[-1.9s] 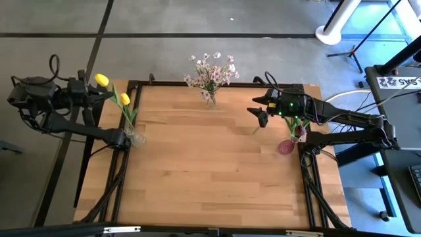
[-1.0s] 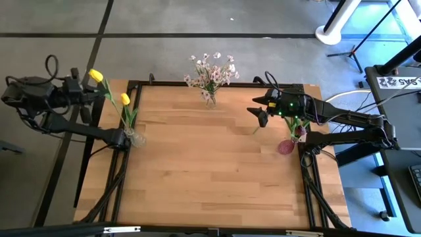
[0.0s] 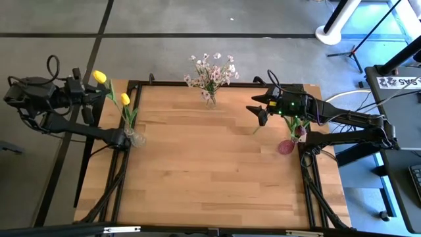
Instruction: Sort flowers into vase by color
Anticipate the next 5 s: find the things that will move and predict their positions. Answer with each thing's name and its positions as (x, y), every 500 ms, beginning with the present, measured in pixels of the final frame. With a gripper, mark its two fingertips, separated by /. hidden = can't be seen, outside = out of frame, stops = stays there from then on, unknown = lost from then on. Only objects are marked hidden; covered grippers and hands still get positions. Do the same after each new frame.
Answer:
yellow tulip: (114, 99) (112, 98) (116, 105) (122, 116) (127, 121) (129, 121) stops
robot's left gripper: (111, 92)/(111, 92) (112, 93)/(112, 93) (110, 92)/(110, 92) (123, 108)/(123, 108) (124, 118)/(125, 120) (120, 123)/(121, 128) (123, 120)/(123, 126) (123, 118)/(123, 123) (128, 122)/(128, 127) (129, 118)/(128, 124) (114, 110)/(112, 116)
robot's right gripper: (247, 107)/(252, 99) (247, 107)/(252, 99) (247, 107)/(252, 99) (247, 107)/(252, 98) (245, 107)/(250, 98) (256, 93)/(266, 94) (258, 94)/(269, 95) (266, 70)/(277, 73) (277, 93)/(287, 97) (277, 99)/(284, 104) (275, 102)/(275, 102)

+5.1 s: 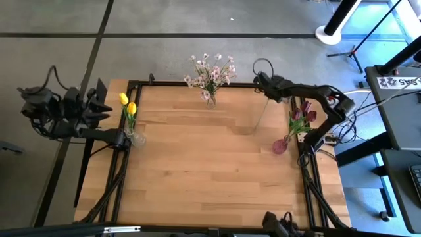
yellow tulip: (266, 104) (241, 98) (222, 97) (212, 105) (202, 114) (197, 111) (173, 110) (123, 114) (119, 114) (119, 116) (117, 118)
robot's left gripper: (113, 110)/(110, 116) (114, 104)/(112, 111) (167, 99)/(168, 111) (186, 104)/(187, 116) (200, 104)/(200, 116) (201, 107)/(201, 108) (175, 103)/(175, 103) (120, 106)/(120, 107) (115, 108)/(115, 108) (113, 109)/(113, 109) (110, 109)/(110, 109)
robot's right gripper: (272, 94)/(273, 95) (253, 56)/(253, 56) (213, 104)/(213, 104) (202, 111)/(202, 111) (199, 113)/(199, 113) (199, 112)/(199, 110) (203, 120)/(206, 105) (204, 119)/(209, 103) stops

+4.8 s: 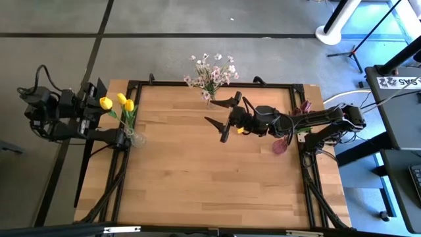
yellow tulip: (118, 117) (117, 119) (121, 119) (129, 125) (126, 127) (128, 124) stops
robot's left gripper: (112, 109)/(112, 110) (110, 108)/(110, 109) (117, 108)/(117, 108) (126, 115)/(125, 118) (115, 127)/(115, 130) (117, 126)/(116, 130) (129, 148)/(123, 152) (137, 152)/(131, 156) (145, 156)/(142, 158) (147, 163)/(146, 164) (153, 164)/(153, 164)
robot's right gripper: (205, 116)/(210, 101) (205, 116)/(210, 101) (205, 116)/(210, 102) (205, 117)/(210, 103) (205, 116)/(210, 102) (205, 118)/(210, 103) (206, 111)/(212, 97) (207, 104)/(214, 90) (207, 104)/(214, 90) (207, 103)/(214, 90) (207, 110)/(211, 96)

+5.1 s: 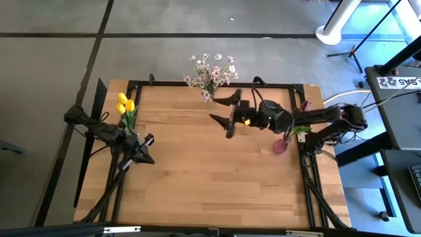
robot's right gripper: (208, 113)/(212, 99) (227, 117)/(229, 103) (263, 130)/(254, 114) (286, 197)/(272, 182) (315, 204)/(301, 197) (304, 201)/(297, 198) (276, 177)/(276, 177) (268, 168)/(268, 168) (270, 161)/(270, 161) (272, 163)/(272, 163) (272, 163)/(272, 163)

